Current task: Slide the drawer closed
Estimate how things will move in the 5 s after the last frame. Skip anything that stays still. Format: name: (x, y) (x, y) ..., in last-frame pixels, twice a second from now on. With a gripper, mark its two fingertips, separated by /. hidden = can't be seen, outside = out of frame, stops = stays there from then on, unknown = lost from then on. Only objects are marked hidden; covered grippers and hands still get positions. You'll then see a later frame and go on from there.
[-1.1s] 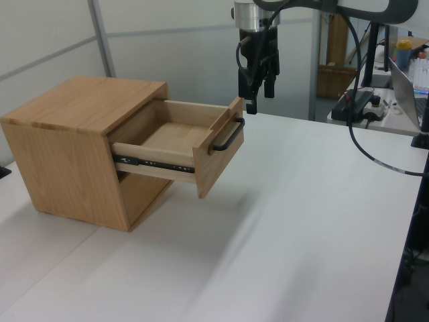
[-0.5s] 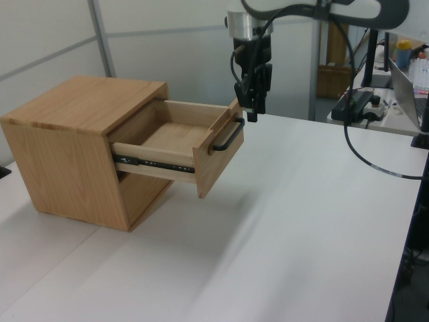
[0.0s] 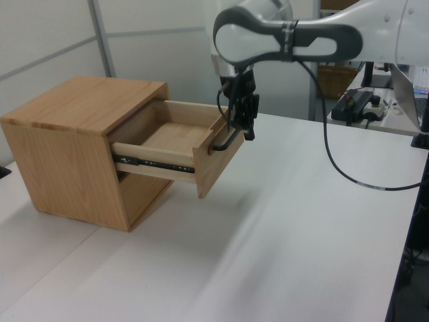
wooden drawer with black handle: (178, 142) (177, 142) (163, 140) (133, 135) (113, 132) (107, 131) stops
gripper: (250, 139)/(250, 139) (238, 144)/(238, 144) (224, 139)/(224, 139) (182, 137)/(182, 137) (149, 122)/(149, 122) (140, 121)/(140, 122) (139, 121)/(139, 121) (144, 109)/(144, 109) (181, 104)/(181, 104) (231, 122)/(231, 122) (237, 118)/(226, 126)

